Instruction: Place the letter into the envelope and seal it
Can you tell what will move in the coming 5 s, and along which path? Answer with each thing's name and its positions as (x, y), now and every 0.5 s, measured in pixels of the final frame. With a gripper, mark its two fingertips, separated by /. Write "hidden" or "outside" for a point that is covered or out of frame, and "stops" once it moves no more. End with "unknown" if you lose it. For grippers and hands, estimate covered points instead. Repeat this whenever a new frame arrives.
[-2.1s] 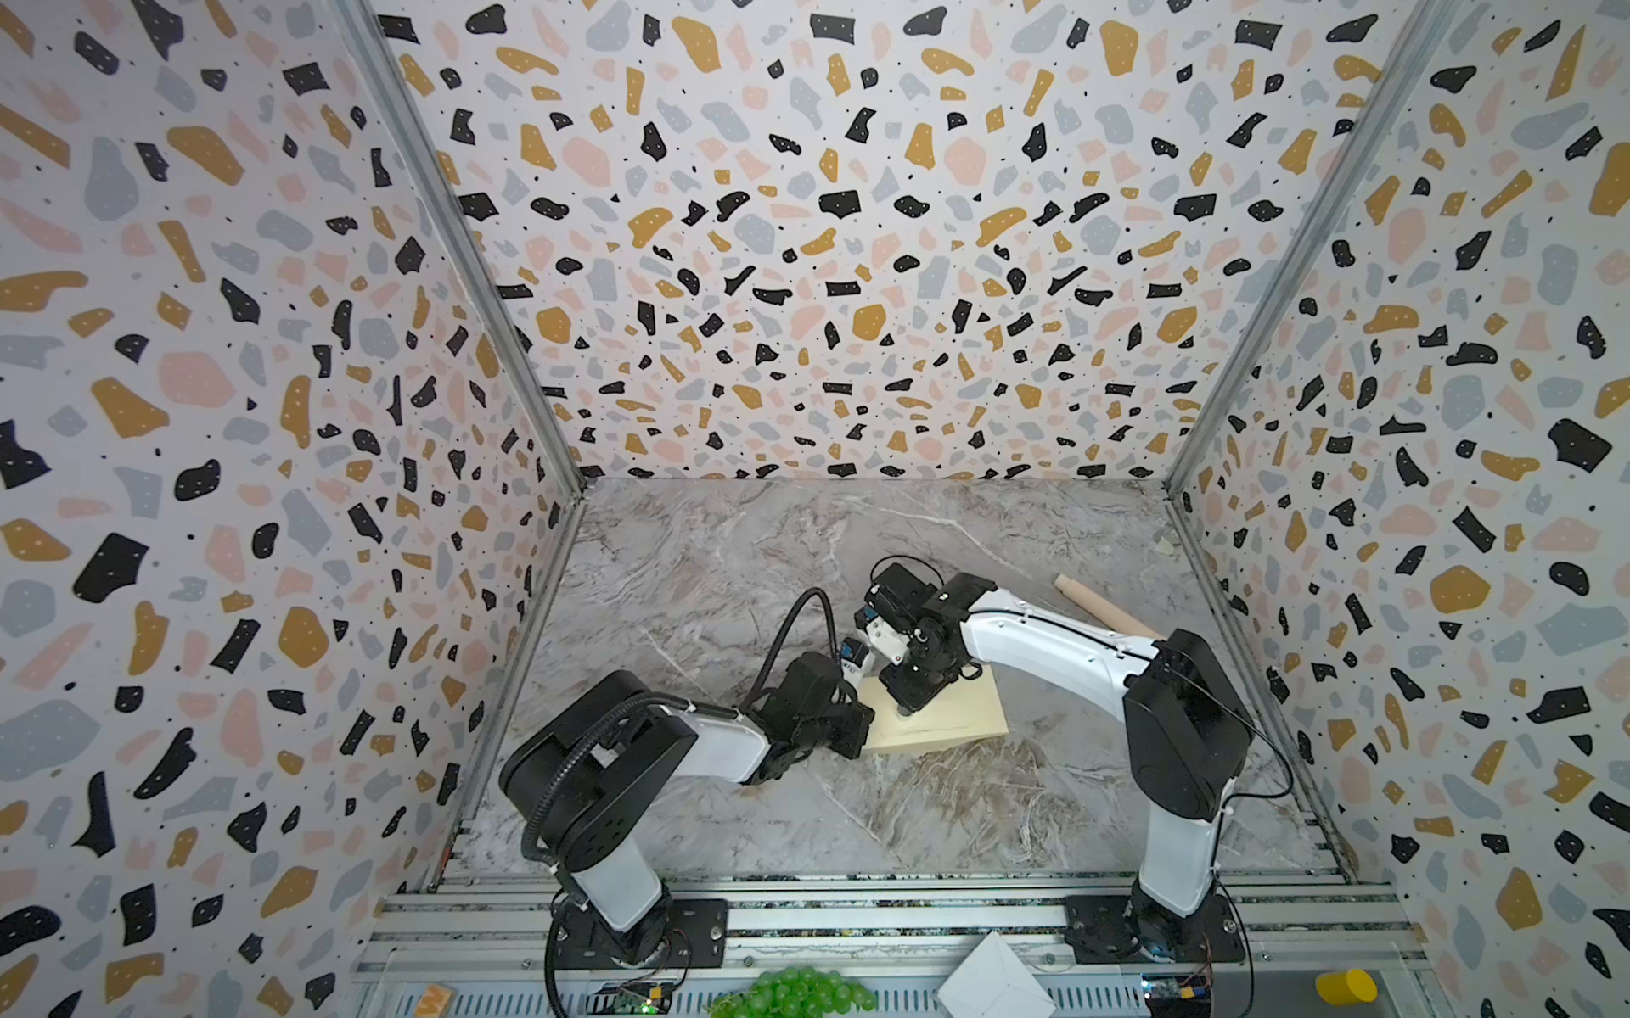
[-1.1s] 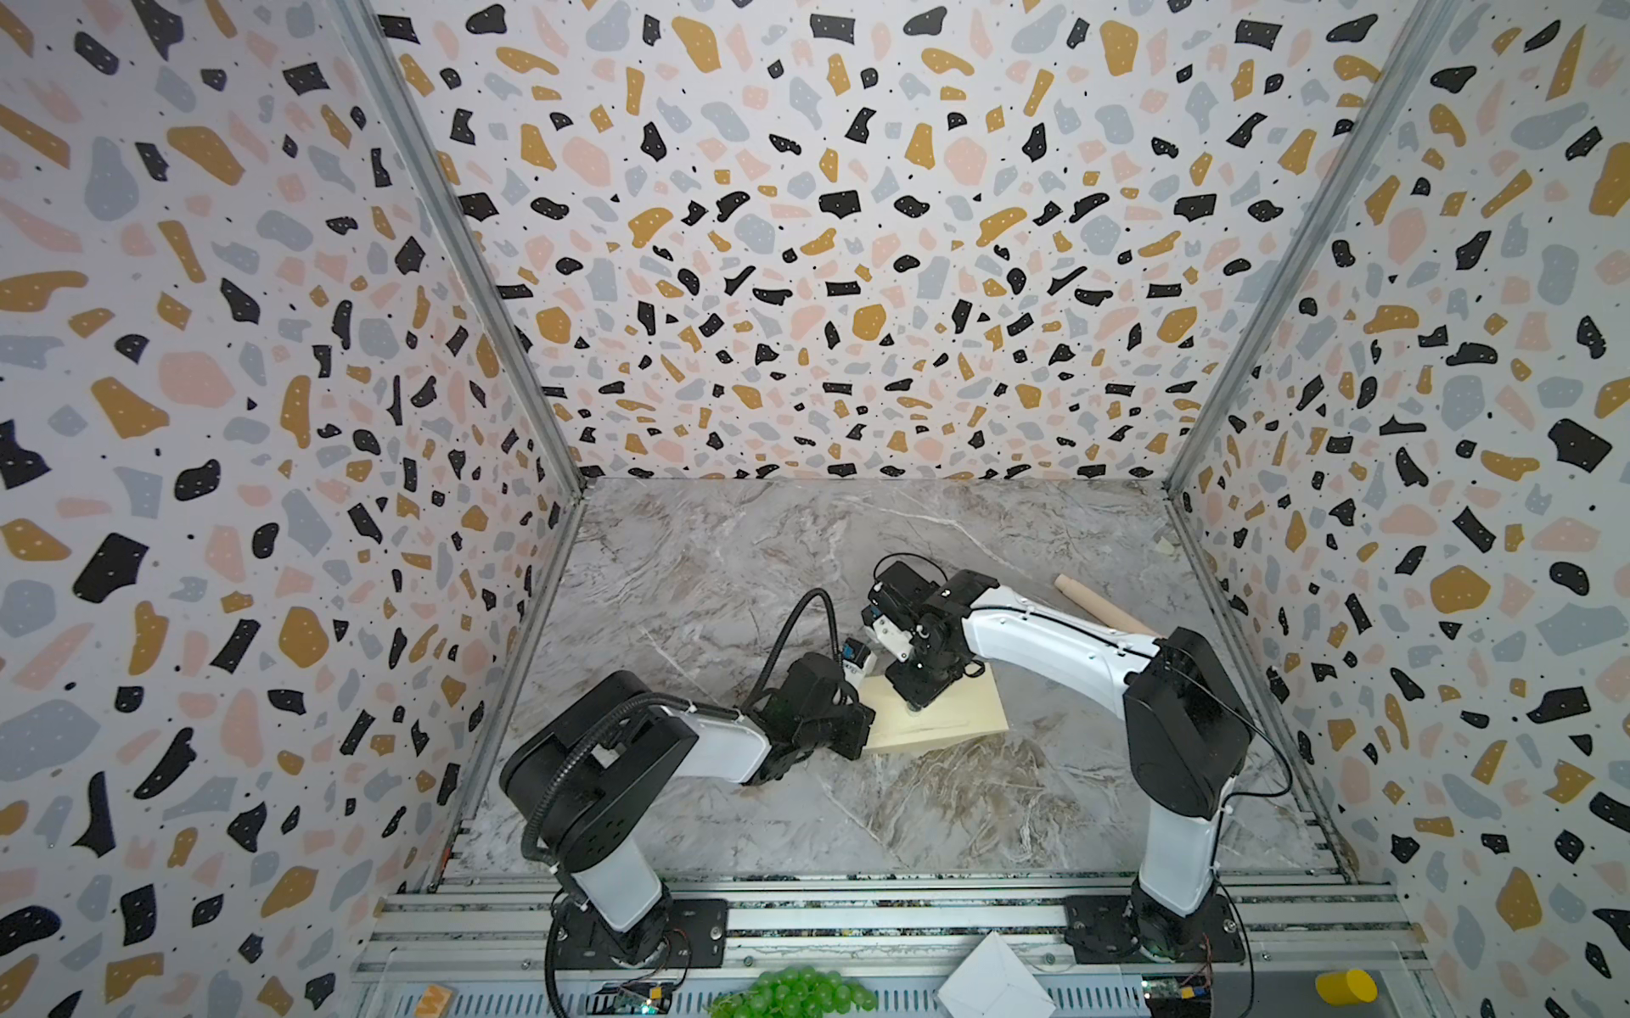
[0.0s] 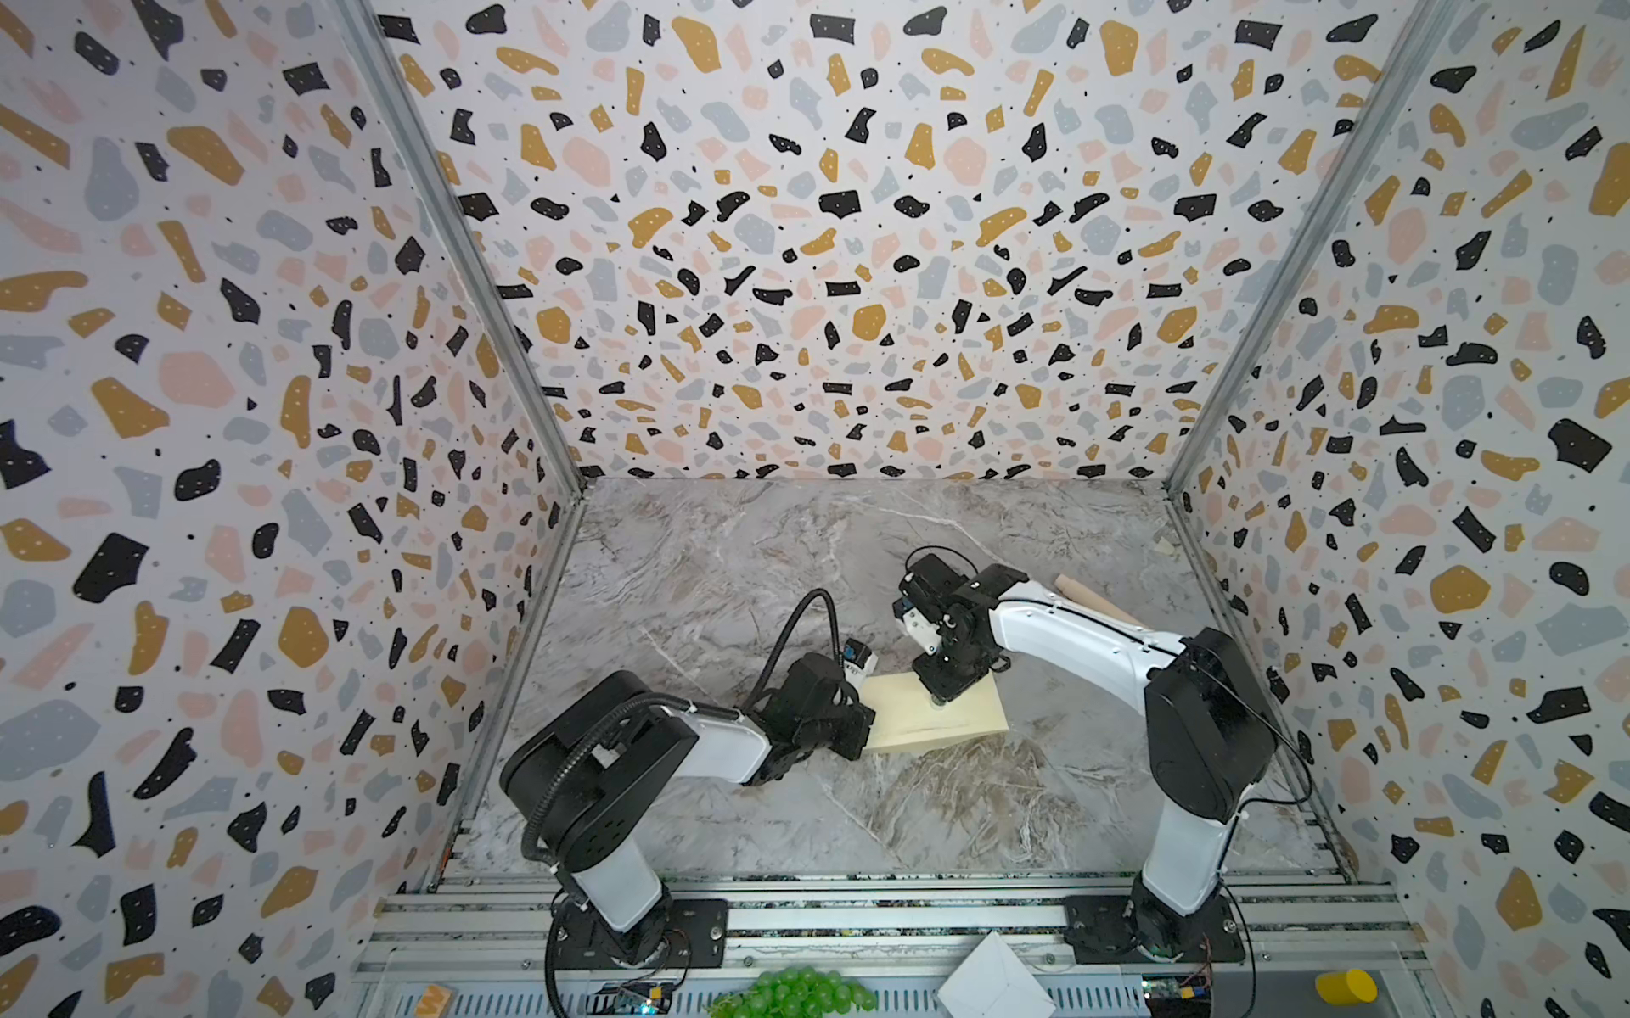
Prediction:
glue stick: hidden hidden hidden (975, 606) (975, 578) (942, 575) (922, 592) (913, 609) (902, 613) (861, 613) (852, 624)
robot's left gripper: (869, 716)/(870, 717) (869, 716)/(870, 716) (868, 716)/(870, 716) (866, 708)/(872, 711) (857, 609)/(899, 620) (899, 614)/(910, 595) (908, 592)/(914, 573) (912, 587)/(914, 580) (902, 591)/(909, 587) (855, 595)/(869, 595) (850, 605)/(865, 607)
robot's right gripper: (939, 692)/(952, 683) (958, 692)/(971, 683) (964, 679)/(977, 671) (973, 605)/(988, 598) (980, 588)/(994, 580) (950, 590)/(964, 577) (922, 607)/(936, 592) (910, 615)/(925, 600) (914, 634)/(959, 591) (946, 675)/(1002, 651) (966, 716)/(1019, 725)

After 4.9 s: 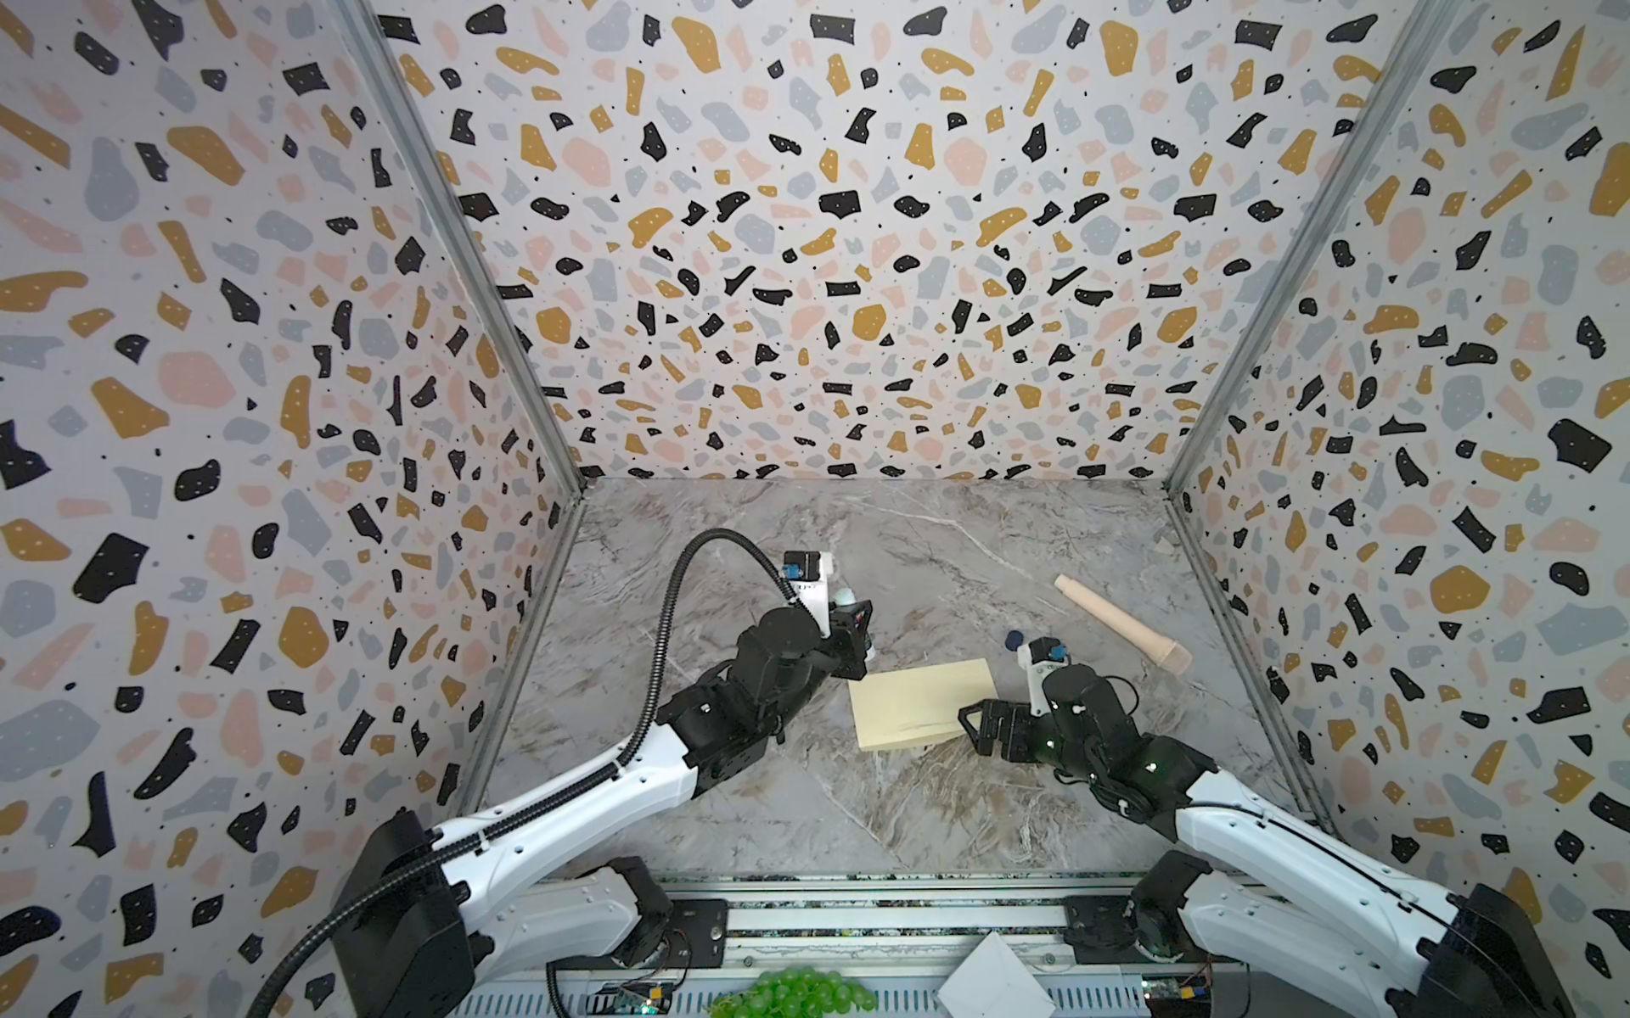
cream envelope: (927, 705) (925, 705) (925, 705) (925, 705) (925, 705) (914, 702) (887, 692) (875, 692) stops
robot's left gripper: (852, 604)/(867, 605) (845, 608)/(861, 610) (840, 610)/(855, 611) (836, 609)/(851, 611) (835, 610)/(850, 612) (834, 609)/(849, 611) (800, 612)/(815, 612) (793, 635)/(807, 634) (809, 648)/(823, 648) (813, 661)/(827, 661) (821, 656)/(834, 656)
robot's right gripper: (963, 713)/(1017, 718) (957, 709)/(1007, 723) (954, 702)/(1001, 717) (957, 659)/(1004, 669) (972, 711)/(1018, 730) (952, 699)/(996, 719) (895, 650)/(933, 664) (873, 644)/(908, 652) (926, 629)/(932, 629) (908, 662)/(909, 662) (884, 665)/(885, 665)

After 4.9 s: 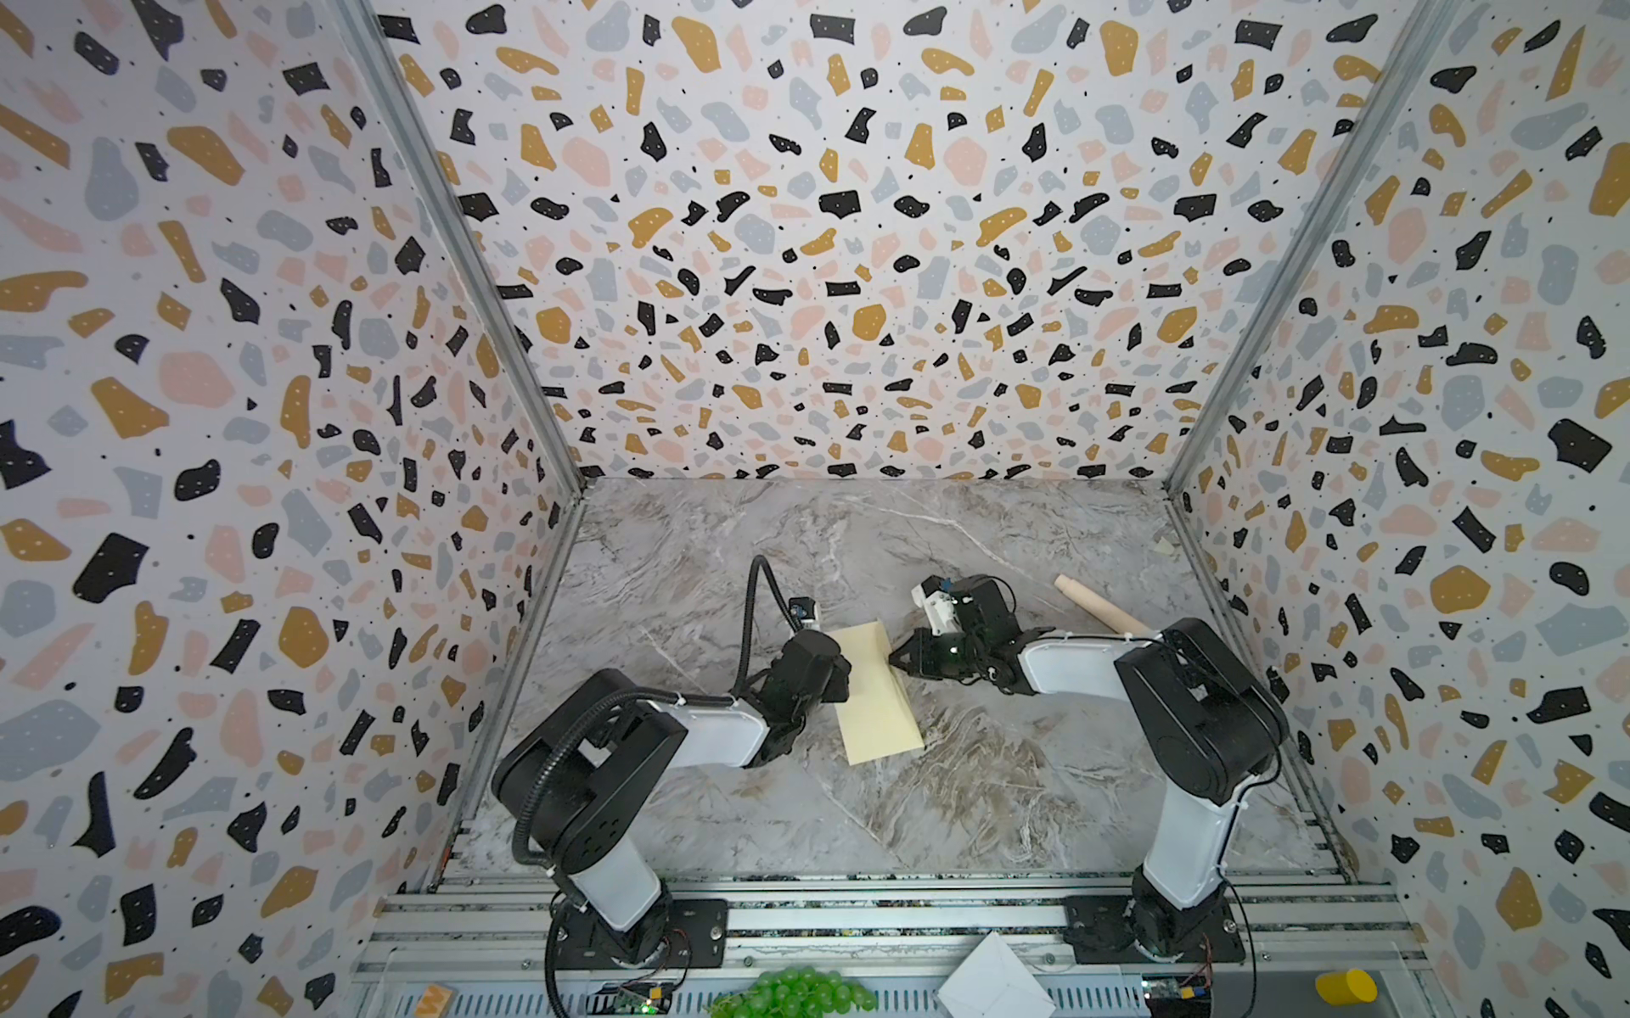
robot's left gripper: (820, 656)/(834, 656) (822, 656)/(835, 655) (823, 655)/(836, 655) (835, 648)/(848, 648) (836, 647)/(849, 646) (835, 647)/(848, 646) (835, 647)/(848, 646) (835, 647)/(848, 646) (835, 631)/(849, 631) (839, 581)/(850, 583) (842, 569)/(847, 571)
robot's right gripper: (889, 660)/(890, 660) (875, 675)/(875, 675) (866, 679)/(867, 679) (866, 682)/(867, 682) (877, 693)/(877, 693) (893, 713)/(893, 713) (872, 686)/(873, 686) (876, 648)/(877, 648) (882, 626)/(887, 627) (928, 610)/(946, 591) (908, 643)/(910, 618)

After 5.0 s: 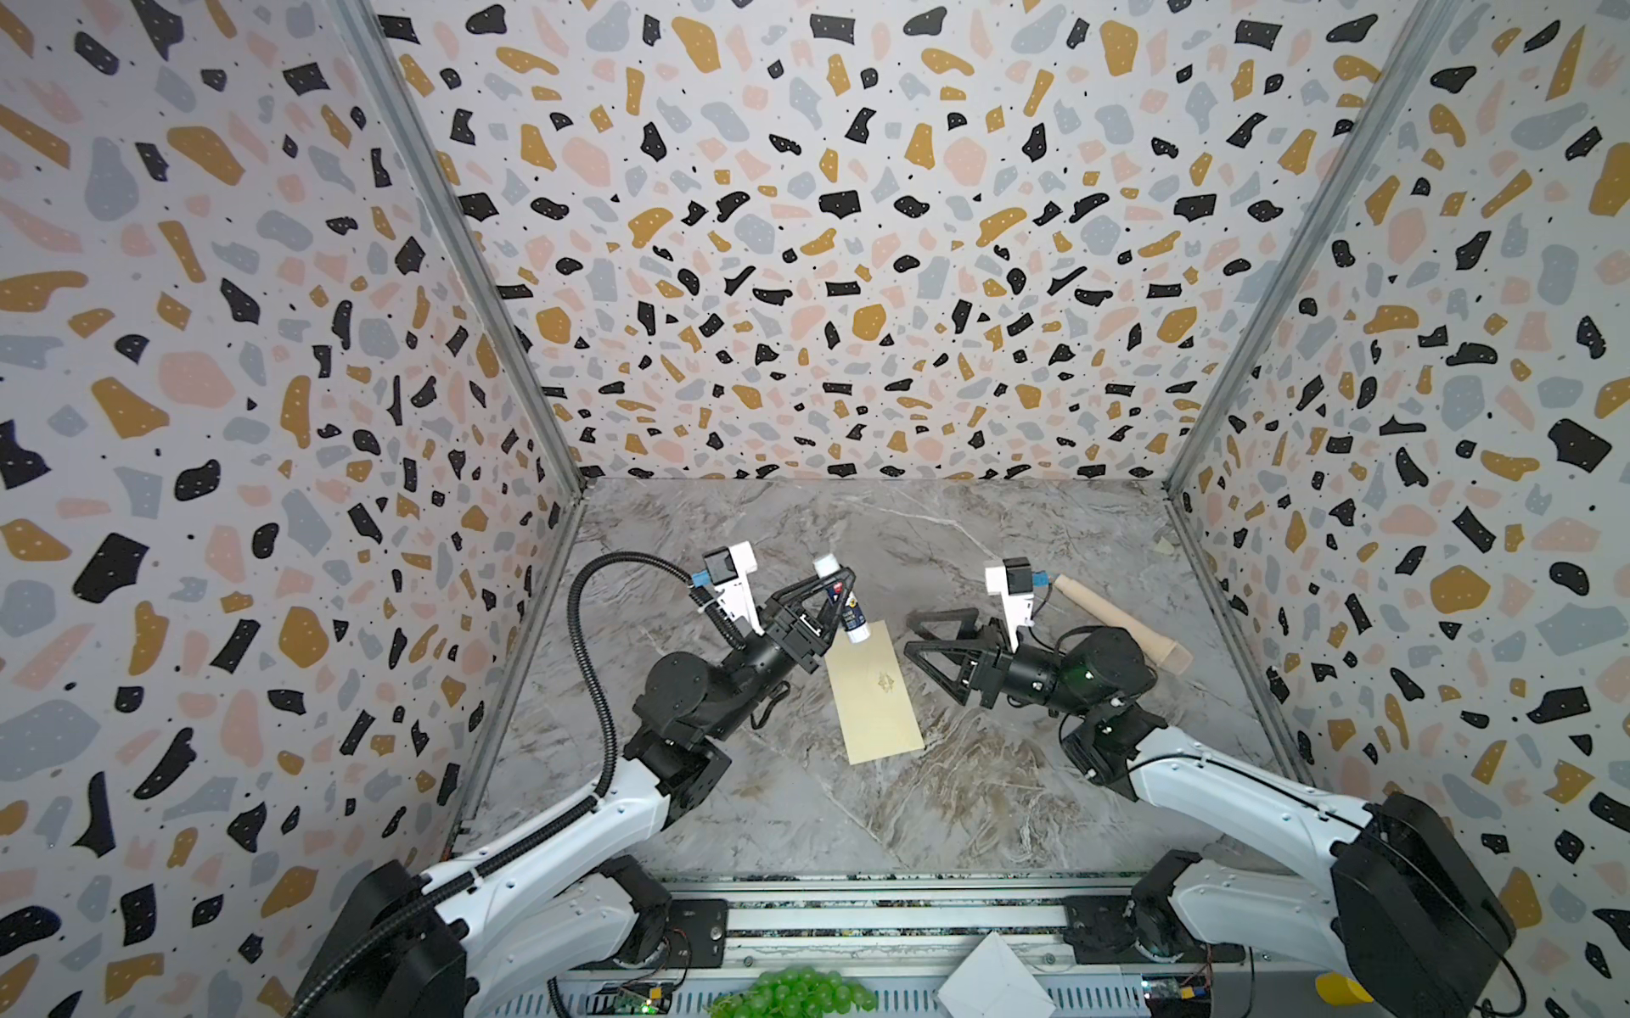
robot's right gripper: (908, 643)/(910, 618) (878, 634)/(873, 616) (866, 624)/(861, 616) (857, 620)/(857, 615) (830, 618)/(842, 607) (827, 620)/(847, 606) (876, 623)/(899, 588) (862, 642)/(860, 620) (858, 634)/(857, 625) (860, 626)/(861, 619) (843, 616)/(858, 605)

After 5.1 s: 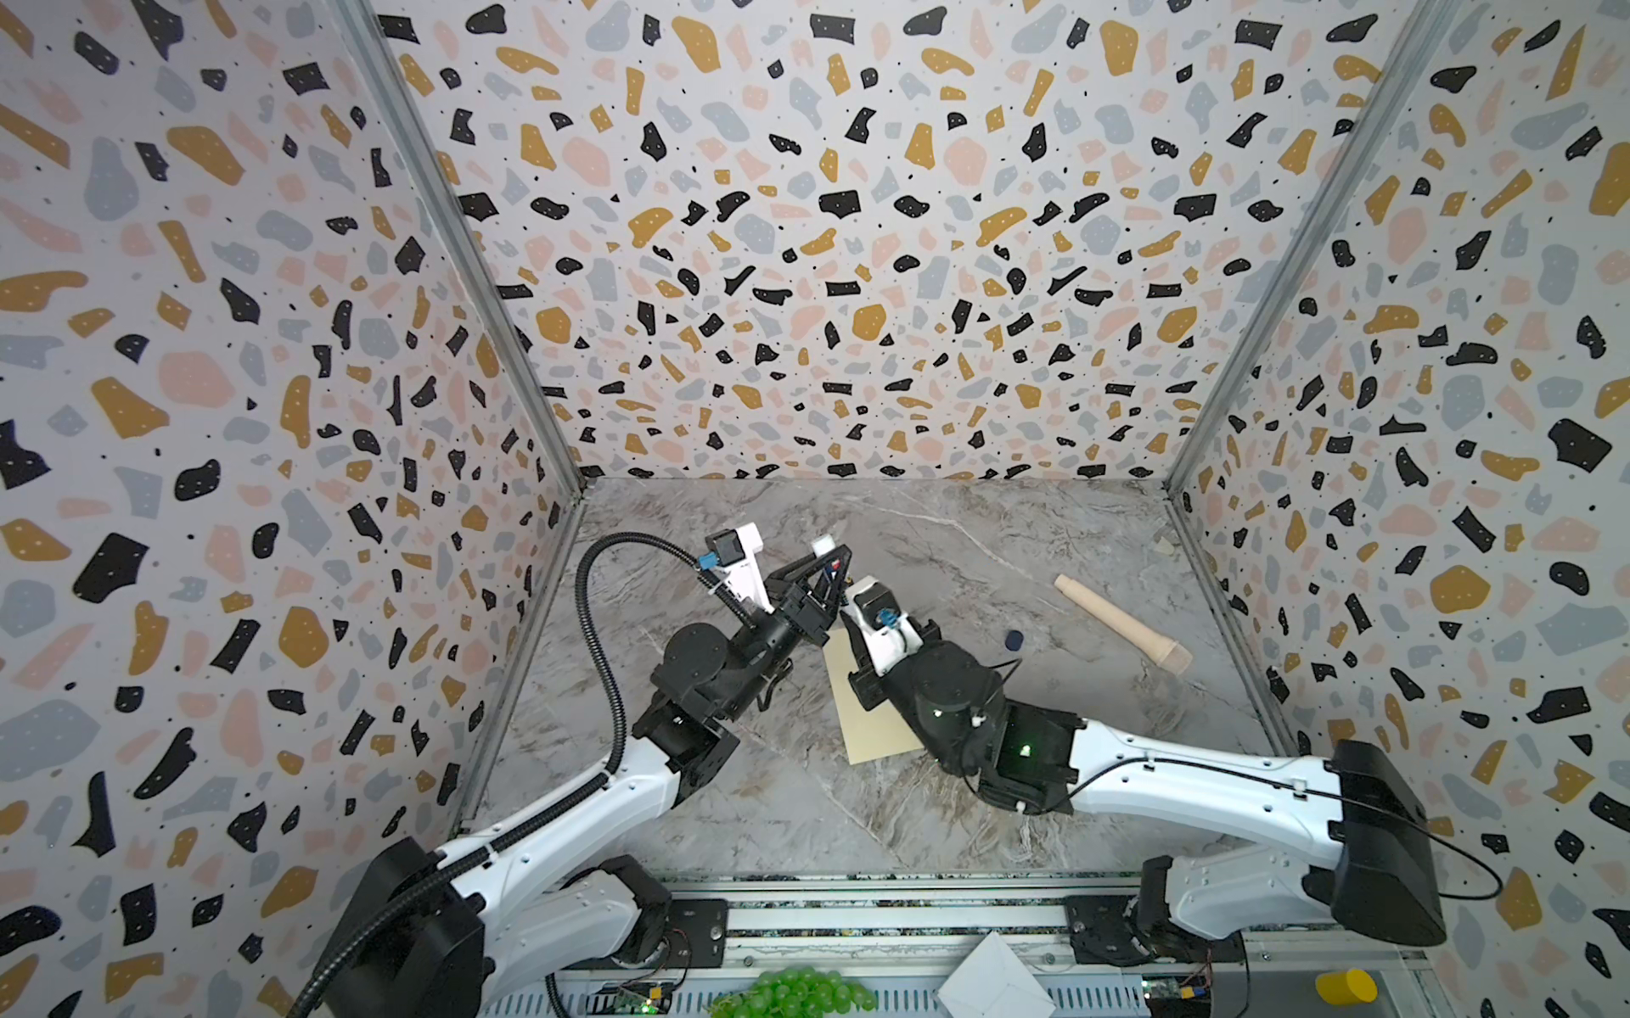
robot's right gripper: (841, 614)/(858, 603) (842, 613)/(863, 601) (857, 632)/(885, 589) (865, 647)/(869, 618) (867, 634)/(868, 615) (868, 626)/(866, 613) (860, 626)/(859, 618) (834, 617)/(846, 607) (832, 611)/(849, 604) (834, 607)/(884, 574) (862, 639)/(870, 612)

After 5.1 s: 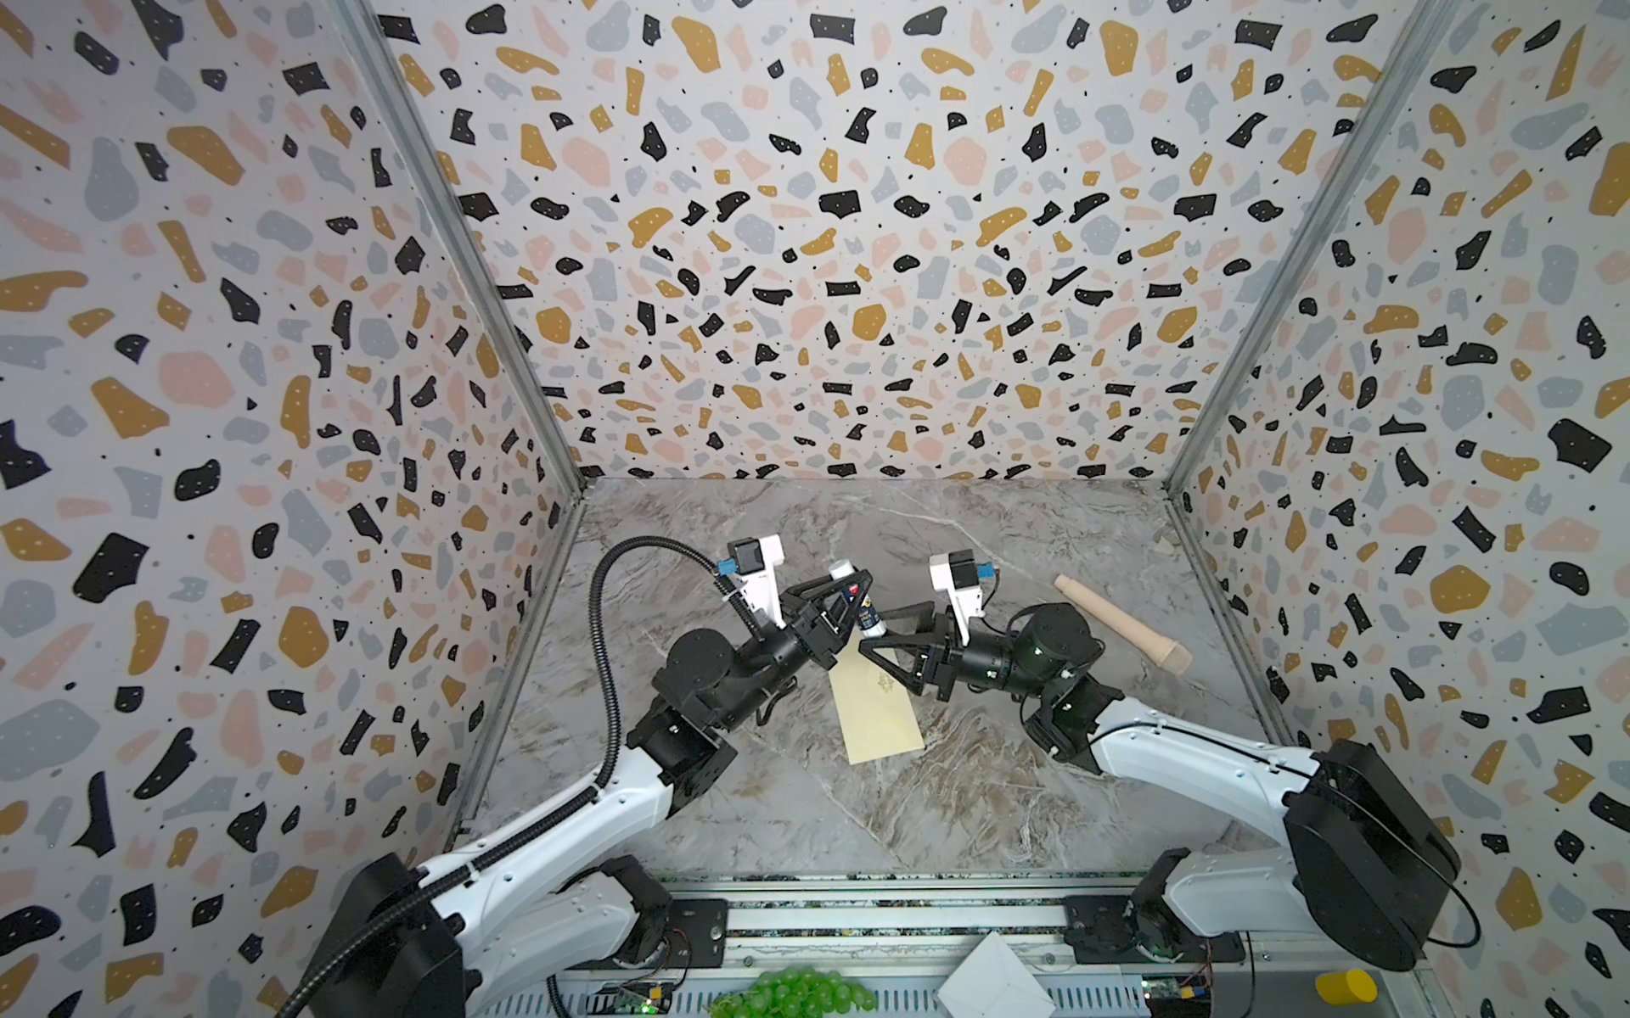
glue stick: (858, 601) (858, 599) (847, 592) (852, 602) (859, 610) (866, 618) (874, 626) (881, 634) stops
robot's left gripper: (857, 572)/(865, 574) (859, 573)/(867, 575) (851, 564)/(860, 565) (854, 576)/(865, 580) (881, 592)/(892, 602) (880, 599)/(891, 611) (888, 617)/(899, 632) stops
robot's right gripper: (862, 642)/(867, 619) (860, 632)/(865, 623) (852, 618)/(870, 608) (881, 613)/(922, 575) (913, 630)/(930, 589) (913, 628)/(929, 588) (876, 621)/(898, 592) (870, 625)/(878, 615) (869, 626)/(878, 616) (873, 619)/(882, 610) (884, 610)/(893, 601)

